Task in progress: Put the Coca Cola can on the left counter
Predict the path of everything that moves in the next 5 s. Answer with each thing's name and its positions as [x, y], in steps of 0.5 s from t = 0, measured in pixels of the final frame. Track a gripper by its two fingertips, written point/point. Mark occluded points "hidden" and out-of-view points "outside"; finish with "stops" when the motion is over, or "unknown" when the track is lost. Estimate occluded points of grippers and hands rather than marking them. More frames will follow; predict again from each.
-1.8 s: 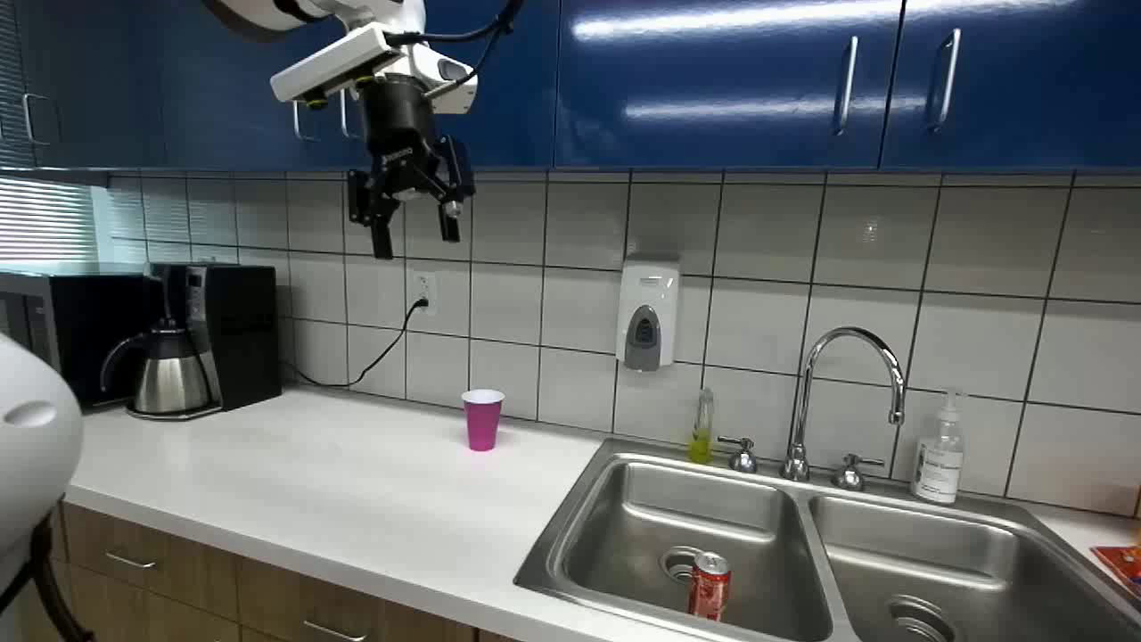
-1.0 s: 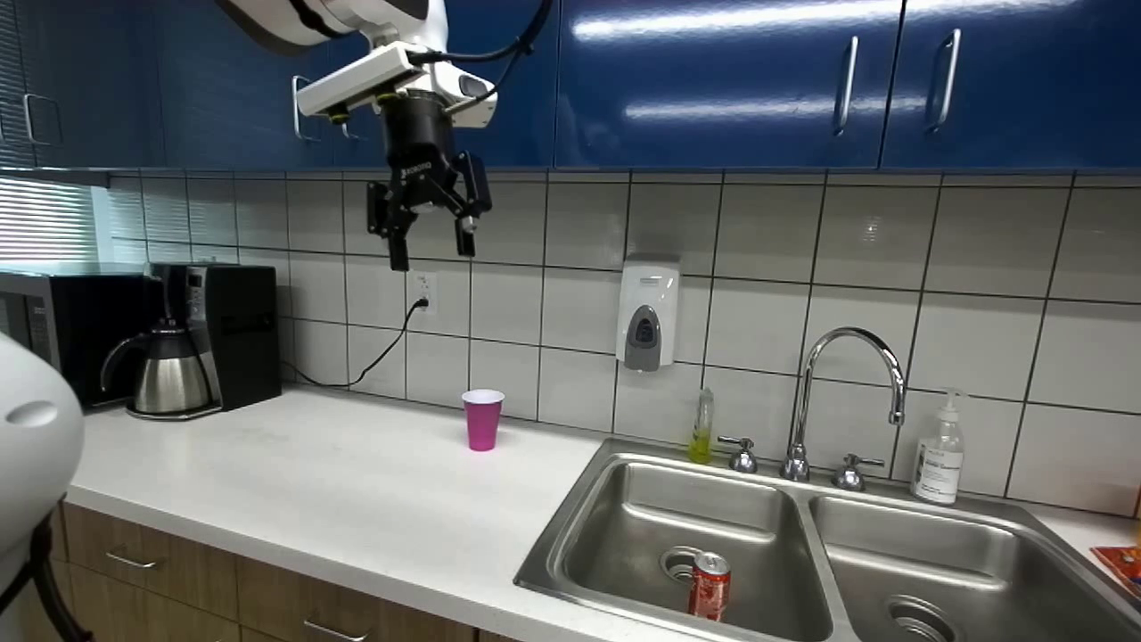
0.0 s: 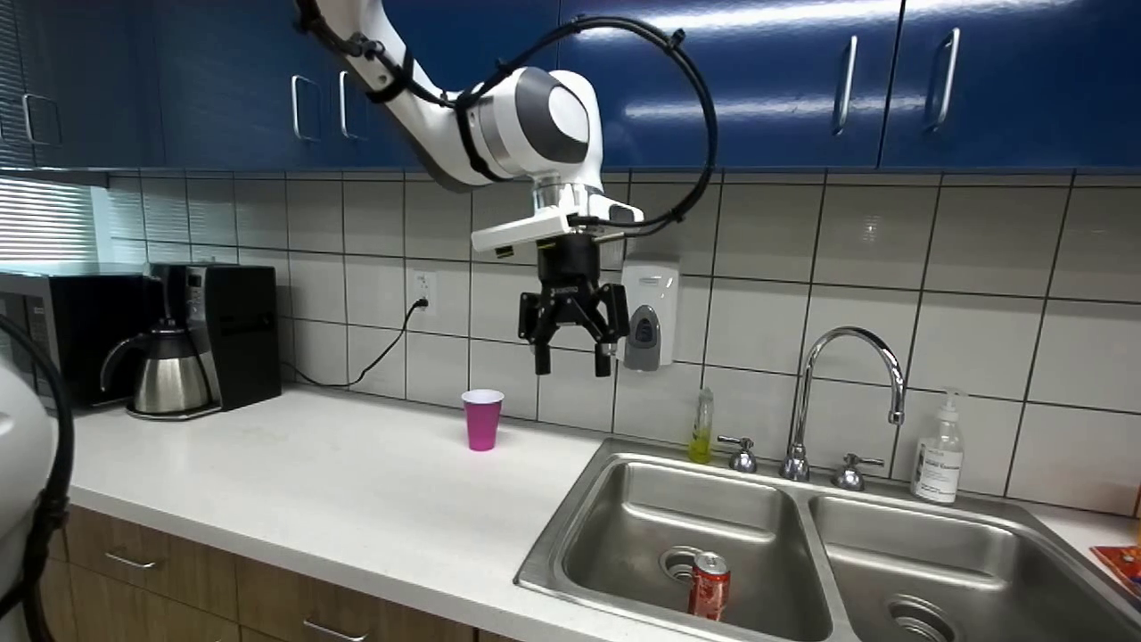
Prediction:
gripper: [605, 376]/[546, 375] [650, 431]/[591, 425] [676, 493]/[619, 482] [704, 529]/[649, 515] [731, 544]/[677, 530] [738, 553]/[686, 540] [737, 567]/[685, 555] [735, 581]/[683, 568] stops

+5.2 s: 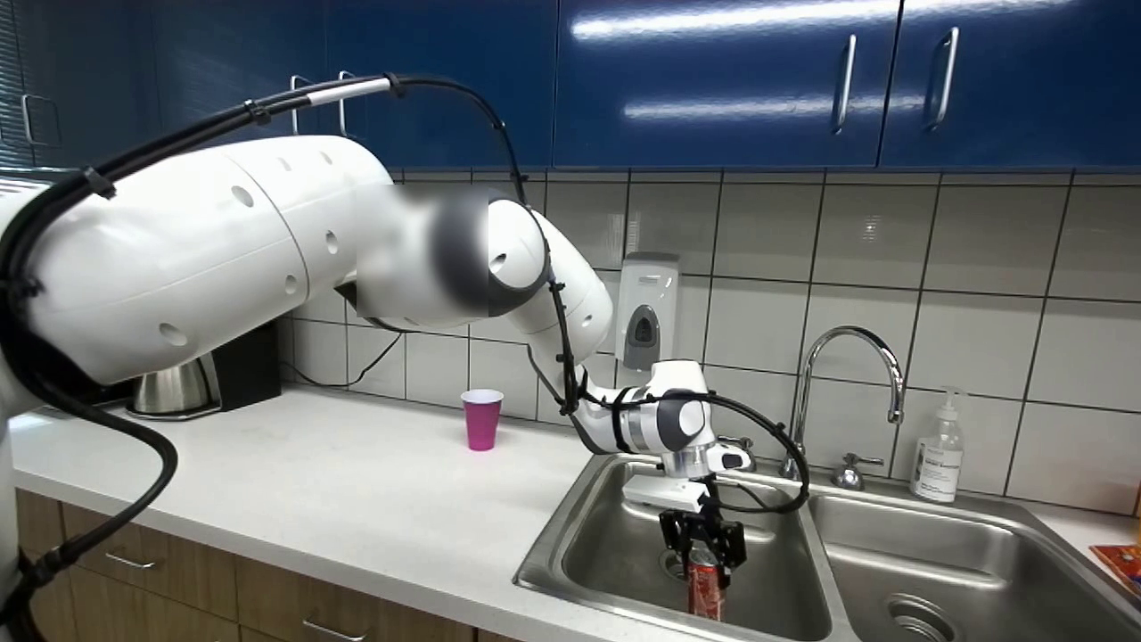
red Coca-Cola can: [706, 587] [704, 585] [706, 551] [699, 508] [683, 486] [669, 487] [651, 484] [619, 480] [575, 473] [546, 477] [519, 482]
gripper: [727, 588]/[691, 579] [724, 587]/[691, 577] [725, 552]/[693, 544] [720, 508]/[688, 501] [703, 485]/[670, 479] [690, 488]/[656, 481] [675, 483]/[639, 476] [644, 477]/[607, 471] [599, 469]/[562, 464] [552, 466]/[517, 462] [534, 474]/[499, 471]

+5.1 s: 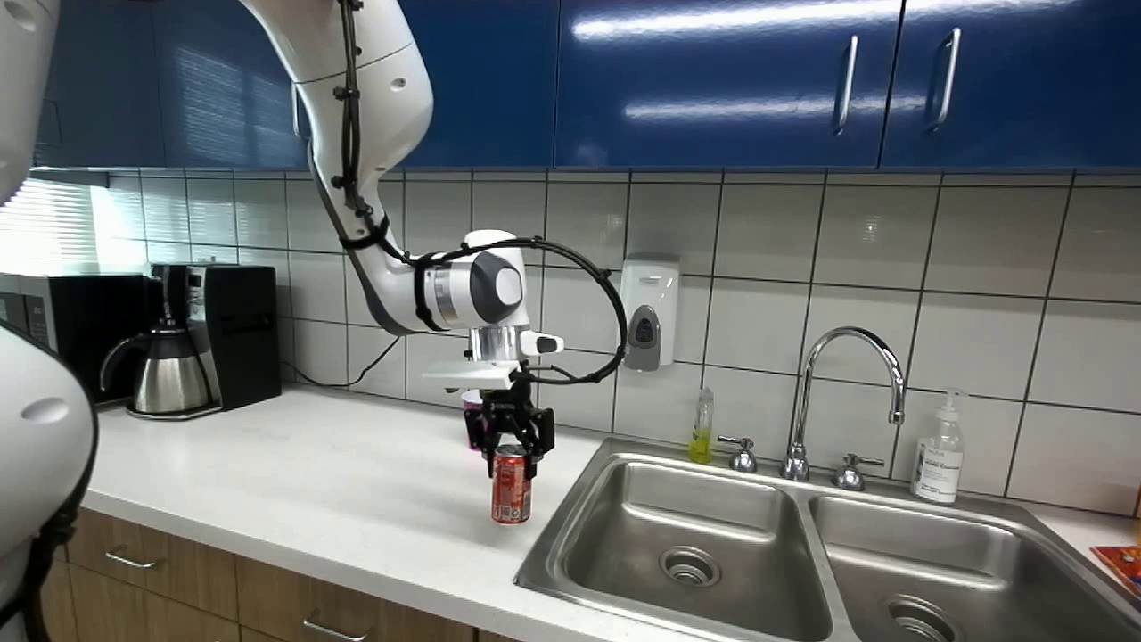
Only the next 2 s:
red Coca-Cola can: [512, 483] [504, 502] stops
gripper: [532, 478]/[497, 476] [524, 496]/[490, 493] [522, 502]/[488, 499] [530, 497]/[480, 493] [530, 472]/[481, 469]

